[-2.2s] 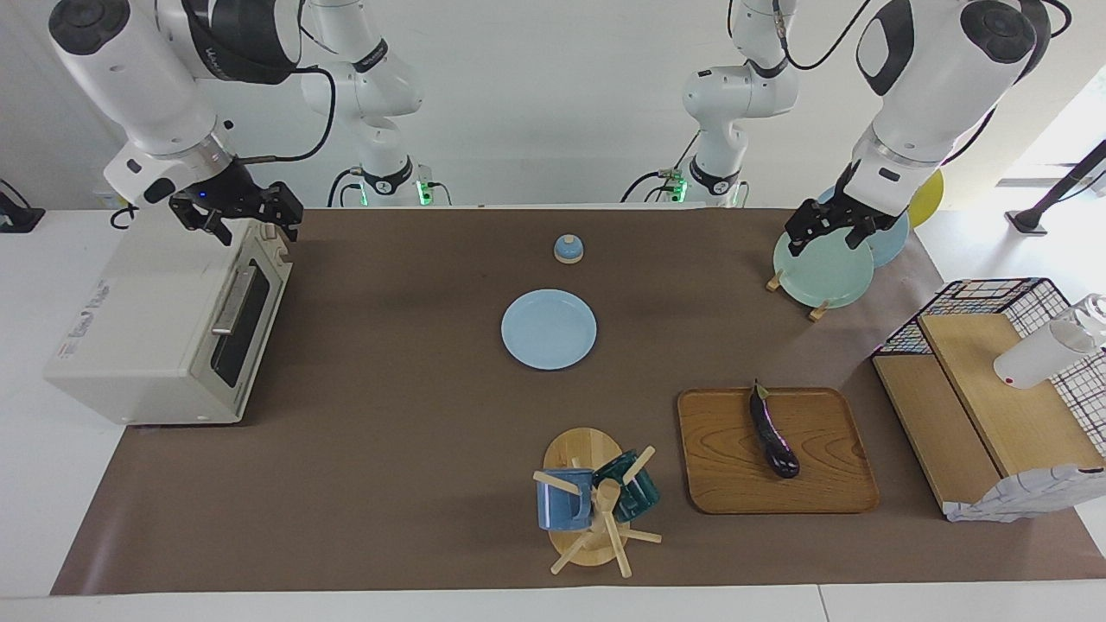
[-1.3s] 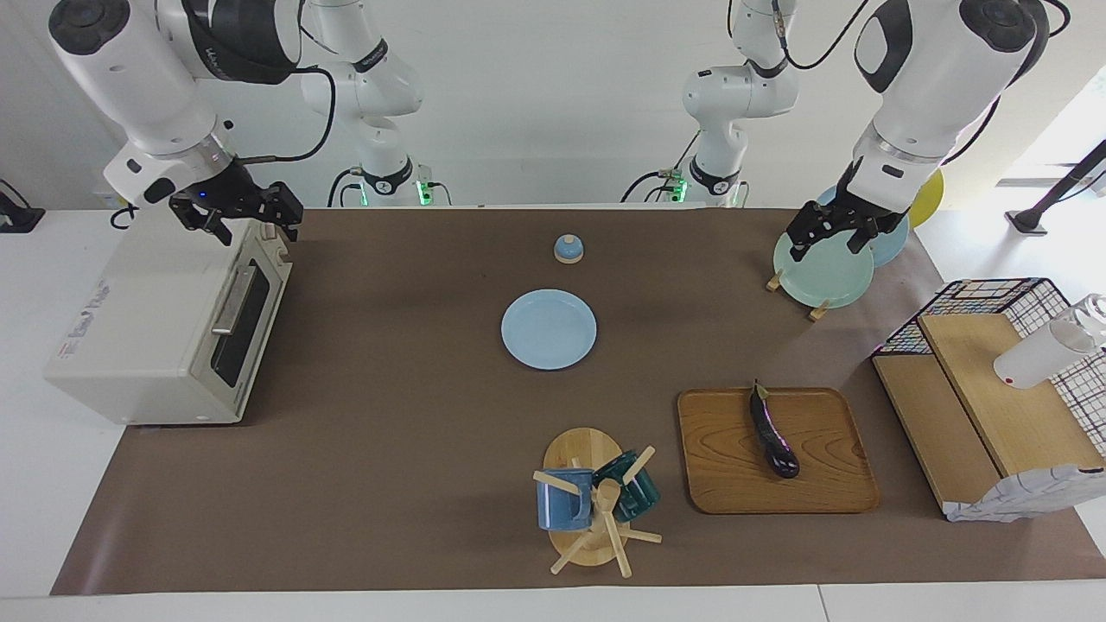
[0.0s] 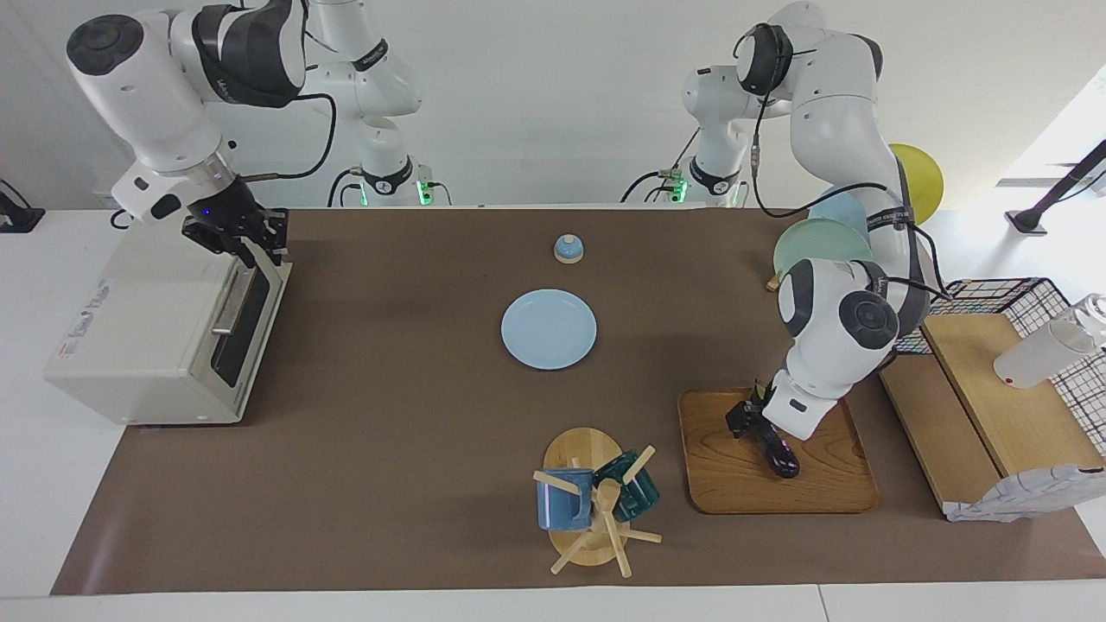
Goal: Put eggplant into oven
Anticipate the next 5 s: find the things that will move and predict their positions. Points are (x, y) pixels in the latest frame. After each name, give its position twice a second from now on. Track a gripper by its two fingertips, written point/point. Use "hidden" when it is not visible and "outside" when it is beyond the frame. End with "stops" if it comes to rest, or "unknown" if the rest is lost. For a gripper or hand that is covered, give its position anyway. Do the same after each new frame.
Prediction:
dark purple eggplant: (772, 432) (772, 432) (772, 432) (776, 429) (749, 395) (638, 341) (568, 318) (560, 314) (558, 323) stops
oven door with glass window: (247, 321) (247, 321) (247, 321) (262, 336) (288, 349) (296, 349) stops
robot's left gripper: (741, 436)/(788, 429) (746, 443)/(791, 436) (751, 444)/(790, 438) (764, 439)/(779, 436) (742, 404)/(758, 401) (612, 347)/(628, 344) (550, 318)/(565, 317) (548, 323)/(562, 322) (544, 328)/(576, 326) (654, 335)/(702, 327) (760, 329)/(811, 324)
robot's right gripper: (250, 265)/(276, 262) (234, 286)/(235, 286) (238, 297)/(239, 297) (295, 314)/(296, 314) (342, 345)/(342, 345) (350, 354)/(351, 354) (381, 353)/(382, 353) (371, 353)/(399, 352) (372, 349)/(421, 345) (456, 326)/(506, 322) (585, 321)/(630, 320)

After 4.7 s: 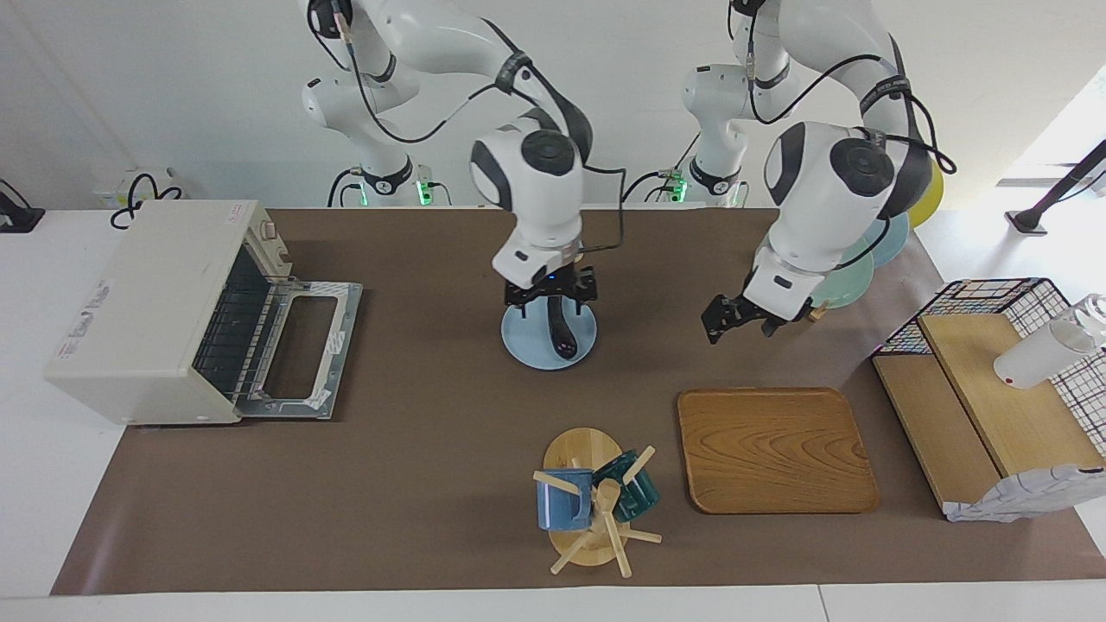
dark purple eggplant: (558, 323) (558, 323) (559, 322) (509, 328) (369, 337) (255, 339) (219, 336) (242, 327) stops
light blue plate: (548, 328) (548, 328) (549, 328) (514, 332) (383, 336) (272, 336) (238, 335) (244, 335) (244, 333) (243, 333) (233, 331)
robot's left gripper: (715, 341)/(765, 334) (769, 303)/(821, 298) (764, 261)/(816, 257) (784, 251)/(840, 252) (802, 238)/(859, 237) stops
robot's right gripper: (525, 316)/(575, 314) (587, 329)/(628, 327) (589, 333)/(601, 332) (567, 327)/(569, 327) (431, 333)/(432, 333) (318, 319)/(320, 319) (287, 321)/(289, 321) (294, 323)/(321, 318) (358, 354)/(358, 354) (352, 362)/(352, 362) (330, 340)/(330, 340)

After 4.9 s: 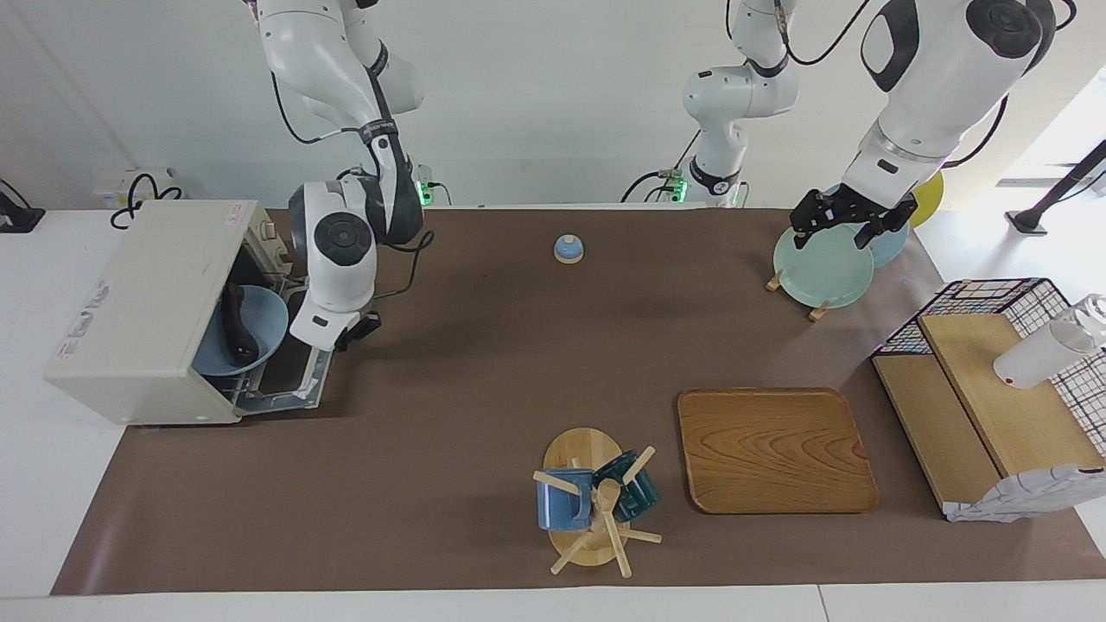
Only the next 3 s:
oven door with glass window: (290, 347) (258, 328) (247, 321) stops
robot's right gripper: (339, 348)/(339, 348) (247, 300)/(248, 300) (260, 271)/(264, 269) (261, 247)/(299, 241) (230, 244)/(292, 236) stops

